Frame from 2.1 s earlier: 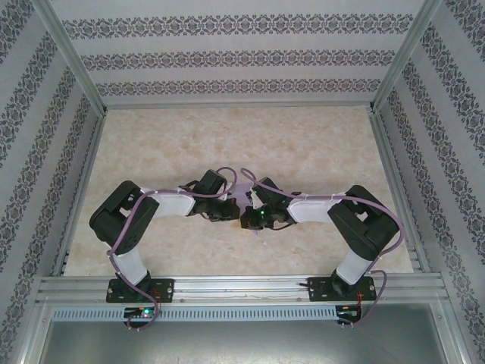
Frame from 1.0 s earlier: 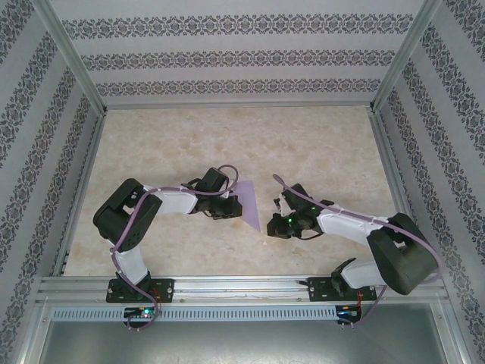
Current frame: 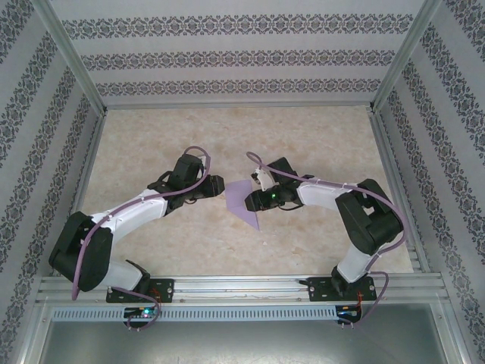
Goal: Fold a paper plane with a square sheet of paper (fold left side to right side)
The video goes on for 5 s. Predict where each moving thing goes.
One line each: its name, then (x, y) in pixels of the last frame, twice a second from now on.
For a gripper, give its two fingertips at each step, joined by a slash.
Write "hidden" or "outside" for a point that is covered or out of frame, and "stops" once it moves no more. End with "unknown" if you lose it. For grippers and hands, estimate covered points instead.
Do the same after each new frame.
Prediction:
robot's left gripper: (214, 185)/(222, 184) (214, 190)/(223, 187) (227, 194)/(233, 190) (233, 188)/(233, 188) (234, 185)/(234, 185) (234, 184)/(234, 184) (233, 184)/(233, 184) (233, 184)/(234, 184) (213, 183)/(217, 179) (199, 186)/(204, 182) (209, 195)/(214, 192)
robot's right gripper: (246, 206)/(253, 205) (252, 203)/(252, 203) (254, 203)/(254, 203) (256, 200)/(262, 199) (245, 213)/(256, 207) (244, 212)/(255, 205) (244, 213)/(253, 207) (248, 212)/(252, 210) (251, 213)/(251, 213) stops

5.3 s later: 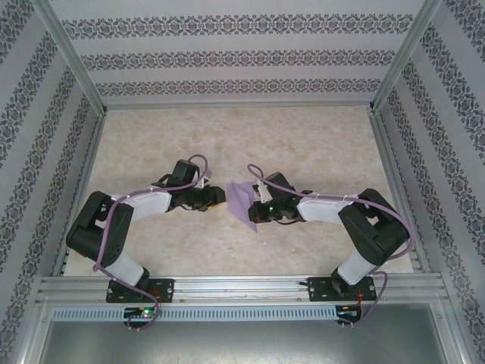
robot's left gripper: (220, 204)/(226, 200) (234, 201)/(242, 198) (234, 200)/(242, 197) (234, 199)/(242, 196) (234, 199)/(242, 196) (234, 199)/(242, 196) (234, 199)/(242, 196) (234, 199)/(242, 196) (234, 199)/(242, 196) (234, 199)/(242, 196) (236, 192)/(240, 191)
robot's right gripper: (249, 217)/(249, 217) (246, 217)/(246, 217) (246, 217)/(246, 217) (245, 215)/(248, 215) (247, 207)/(252, 208) (245, 205)/(247, 206) (250, 207)/(250, 207) stops

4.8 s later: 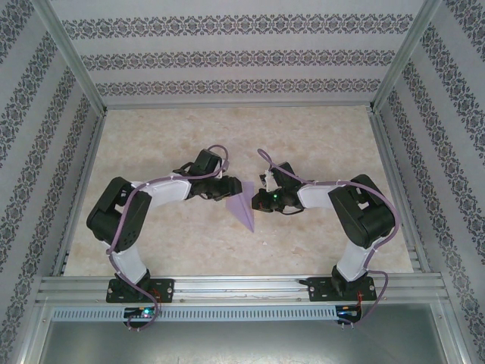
robot's left gripper: (232, 194)/(241, 191) (246, 197)/(246, 197) (248, 201)/(248, 201) stops
robot's right gripper: (252, 208)/(252, 208) (252, 208)/(252, 208) (252, 208)/(252, 208) (251, 207)/(251, 207) (251, 206)/(253, 206) (255, 204)/(255, 205) (246, 219)/(246, 219) (246, 223)/(246, 223) (248, 226)/(248, 226) stops

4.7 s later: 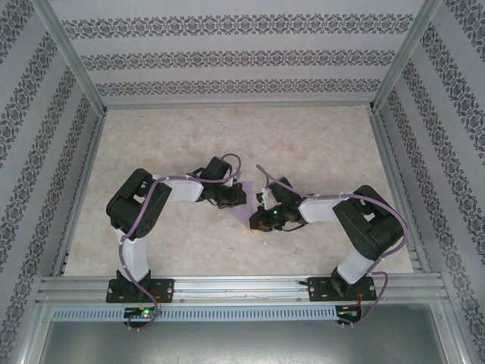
robot's right gripper: (249, 228)/(249, 228) (248, 229)/(248, 229) (248, 232)/(248, 232) (250, 223)/(250, 223) (246, 218)/(246, 218) (246, 221)/(246, 221) stops

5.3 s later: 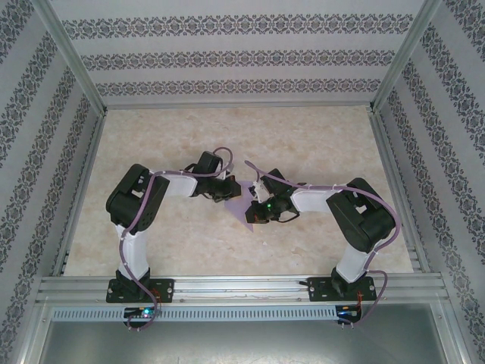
robot's left gripper: (241, 194)/(241, 194) (233, 178)/(233, 178) (222, 167)/(222, 167) (247, 199)/(247, 199) (245, 202)/(245, 202) stops
robot's right gripper: (247, 222)/(247, 222) (247, 222)/(247, 222) (248, 221)/(248, 221) (248, 221)/(248, 221) (248, 221)/(248, 221) (244, 210)/(244, 210) (245, 214)/(245, 214) (244, 214)/(244, 214) (243, 216)/(243, 216) (246, 222)/(246, 222) (247, 223)/(247, 223)

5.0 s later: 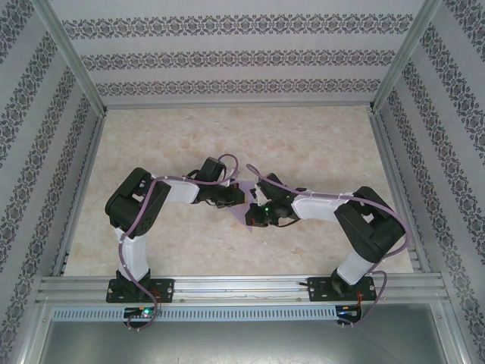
purple folded paper: (240, 202) (240, 202) (240, 202) (240, 202) (240, 201) (240, 201) (241, 196) (244, 188) (254, 166) (248, 153) (242, 159)
robot's left gripper: (244, 202)/(244, 202) (244, 202)/(244, 202) (244, 202)/(244, 202) (244, 201)/(244, 201) (244, 201)/(244, 201) (243, 196)/(246, 195) (222, 174)/(229, 173) (205, 169)/(213, 168) (209, 157)/(215, 161) (232, 159)/(233, 164) (243, 164)/(244, 167)
robot's right gripper: (247, 223)/(247, 223) (244, 223)/(244, 223) (247, 226)/(247, 226) (249, 228)/(249, 228) (252, 231)/(252, 231) (257, 217)/(262, 218) (249, 198)/(257, 199) (248, 201)/(248, 201) (264, 169)/(264, 169) (262, 164)/(262, 164) (254, 170)/(254, 170)

